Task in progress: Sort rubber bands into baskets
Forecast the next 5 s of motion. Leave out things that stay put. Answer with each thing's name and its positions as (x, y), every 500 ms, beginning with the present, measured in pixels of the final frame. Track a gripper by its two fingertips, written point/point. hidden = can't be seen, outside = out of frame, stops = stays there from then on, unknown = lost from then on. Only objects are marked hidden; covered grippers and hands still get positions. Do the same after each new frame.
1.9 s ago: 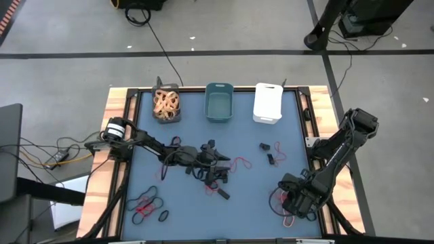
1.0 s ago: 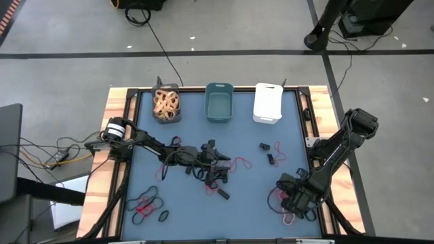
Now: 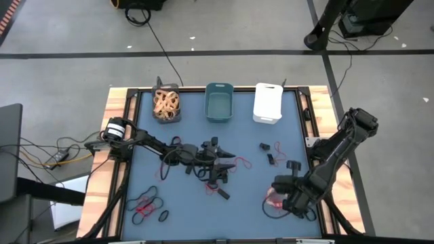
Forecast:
tan rubber band: (273, 197) (261, 170) (256, 166) (252, 168) (252, 167) (251, 164) (248, 165) (241, 174) (241, 175) (240, 174) (229, 146)
thin red rubber band: (274, 199) (266, 170) (263, 165) (261, 165) (261, 166) (260, 167) stops
robot's left gripper: (235, 157)/(235, 166) (240, 156)/(241, 165) (247, 159)/(247, 167) (246, 161)/(246, 170) (244, 160)/(244, 169) (243, 163)/(243, 171) (243, 169)/(242, 178) (243, 171)/(242, 177) (243, 175)/(242, 178) (243, 173)/(243, 173) (226, 140)/(226, 140)
robot's right gripper: (282, 184)/(282, 184) (269, 163)/(269, 163) (258, 164)/(258, 164) (253, 178)/(254, 172) (254, 175)/(254, 171) (251, 173)/(251, 173) (243, 176)/(243, 176) (246, 176)/(246, 176) (247, 175)/(247, 175) (251, 176)/(252, 170) (257, 173)/(260, 167)

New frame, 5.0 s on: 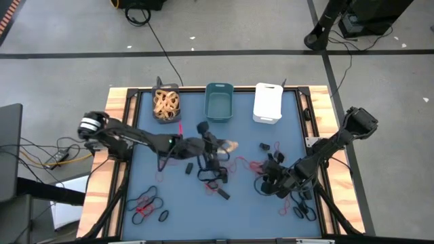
tan rubber band: (229, 146) (210, 130) (192, 113) (177, 100) (174, 100) (171, 100) (169, 101) stops
robot's left gripper: (226, 140)/(226, 140) (206, 110)/(207, 110) (182, 94)/(182, 94) (167, 93)/(167, 93) (158, 94)/(161, 95) (161, 91)/(168, 94) (187, 100)/(192, 105) (210, 126)/(214, 134) (219, 141)/(221, 149) stops
robot's right gripper: (257, 173)/(260, 167) (256, 176)/(258, 170) (256, 177)/(258, 171) (256, 176)/(258, 170) (256, 175)/(258, 169) (256, 175)/(258, 169) (263, 170)/(265, 165) (264, 157)/(266, 153) (261, 151)/(264, 145) (261, 149)/(263, 146) (257, 146)/(257, 146)

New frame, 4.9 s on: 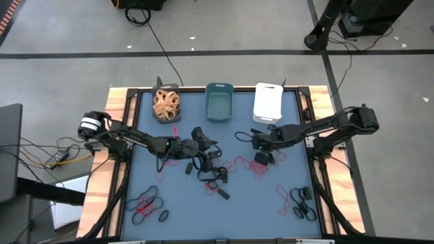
short wide black rubber band: (271, 159) (271, 159) (271, 159) (271, 159) (271, 159) (271, 159) hidden hidden hidden (249, 155) (242, 143)
robot's left gripper: (218, 143)/(220, 151) (213, 141)/(216, 149) (208, 144)/(211, 152) (205, 143)/(208, 151) (205, 143)/(208, 151) (205, 145)/(208, 152) (211, 151)/(213, 158) stops
robot's right gripper: (260, 146)/(260, 146) (241, 138)/(241, 138) (223, 113)/(223, 113) (223, 107)/(225, 104) (221, 109)/(224, 105) (233, 126)/(235, 121) (261, 152)/(261, 147) (270, 159)/(271, 154) (270, 157)/(270, 157) (256, 158)/(256, 157) (242, 146)/(242, 146)

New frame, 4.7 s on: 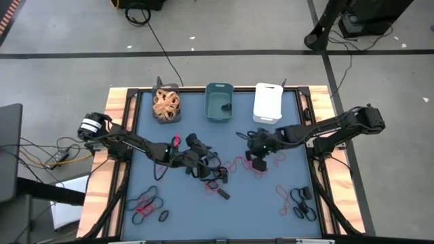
short wide black rubber band: (249, 155) (238, 135) (227, 116) (224, 111) (218, 110) (218, 110) (218, 110) (218, 110) (218, 110) hidden hidden
long black rubber band: (170, 148) (170, 148) (170, 148) (170, 148) (170, 148) (170, 148) (181, 138) (199, 116) (207, 102) (212, 103) (216, 103)
robot's left gripper: (212, 148)/(215, 156) (212, 148)/(215, 155) (204, 139)/(208, 146) (195, 142)/(199, 149) (179, 135)/(184, 141) (177, 141)/(180, 145) (194, 139)/(194, 140) (207, 113)/(207, 114) (212, 92)/(212, 92) (218, 93)/(218, 93) (215, 94)/(218, 96)
robot's right gripper: (248, 153)/(248, 153) (237, 144)/(237, 144) (230, 115)/(230, 115) (223, 105)/(224, 103) (222, 101)/(225, 97) (226, 109)/(228, 105) (230, 116)/(230, 115) (234, 124)/(234, 123) (234, 137)/(234, 136) (235, 134)/(235, 133) (237, 133)/(237, 132)

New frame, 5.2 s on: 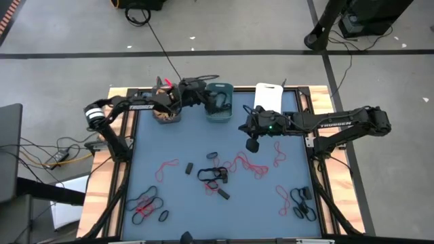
long black rubber band: (142, 198) (142, 198) (142, 198) (142, 198) (142, 198) (142, 198) (142, 198) (152, 190) (184, 166) (197, 117) (210, 108)
robot's left gripper: (212, 92)/(217, 96) (204, 116)/(208, 121) (181, 147)/(185, 152) (164, 172)/(166, 178) (150, 186)/(153, 192) (147, 186)/(150, 191) (147, 192)/(148, 193) (158, 180)/(158, 181) (188, 153)/(188, 153) (205, 109)/(205, 109) (218, 92)/(218, 92)
robot's right gripper: (239, 129)/(239, 128) (242, 130)/(242, 130) (242, 128)/(243, 127) (242, 120)/(243, 119) (241, 120)/(241, 119) (241, 121)/(242, 120) (241, 120)/(242, 120) (243, 124)/(243, 123) (247, 132)/(247, 132) stops

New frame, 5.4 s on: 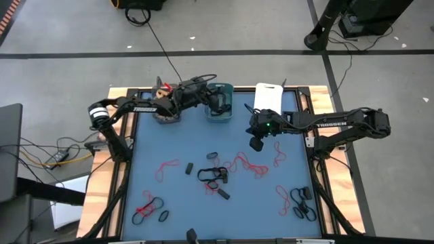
long black rubber band: (148, 210) (148, 210) (148, 210) (148, 210) (148, 210) (148, 210) (148, 210) (148, 210) (151, 209) (159, 201) (165, 192)
robot's left gripper: (220, 89)/(220, 89) (216, 90)/(220, 93) (213, 98)/(217, 103) (202, 134)/(204, 141) (179, 170)/(180, 177) (166, 189)/(166, 197) (159, 194)/(158, 201) (156, 192)/(156, 199) (158, 196)/(158, 196) (171, 195)/(171, 195) (176, 177)/(176, 177)

